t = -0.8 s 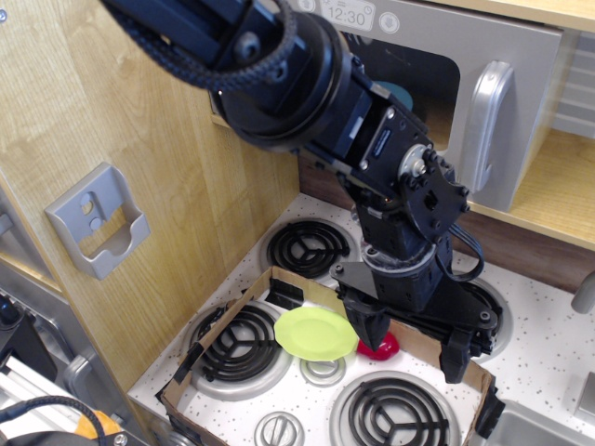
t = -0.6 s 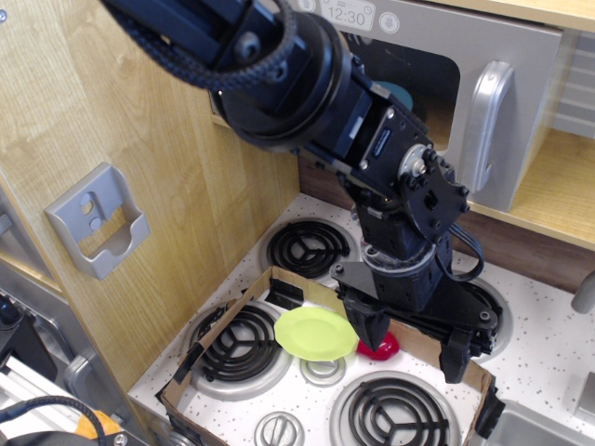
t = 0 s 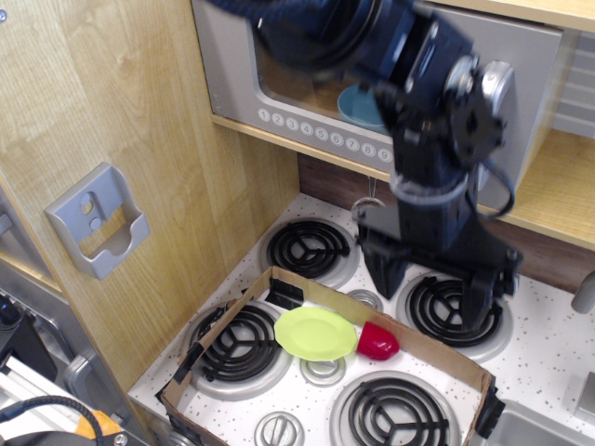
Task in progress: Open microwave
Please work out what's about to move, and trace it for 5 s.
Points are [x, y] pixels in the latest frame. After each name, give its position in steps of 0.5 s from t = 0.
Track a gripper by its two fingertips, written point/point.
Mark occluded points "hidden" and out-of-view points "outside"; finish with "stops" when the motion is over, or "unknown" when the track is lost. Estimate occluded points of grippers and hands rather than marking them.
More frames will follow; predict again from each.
gray microwave door: [370, 87] [370, 87] [370, 87] [370, 87] [370, 87] [370, 87] [365, 93] [350, 111] [337, 122] stops
black robot gripper: [388, 298]/[471, 330] [388, 225]/[469, 252] [390, 185]/[464, 208] [394, 166]/[466, 189] [421, 148]/[497, 169] [441, 146]/[494, 160] [441, 156]/[480, 166] [404, 206]/[456, 217] [434, 327]/[527, 340] [516, 304]/[587, 327] [505, 241]/[571, 274]

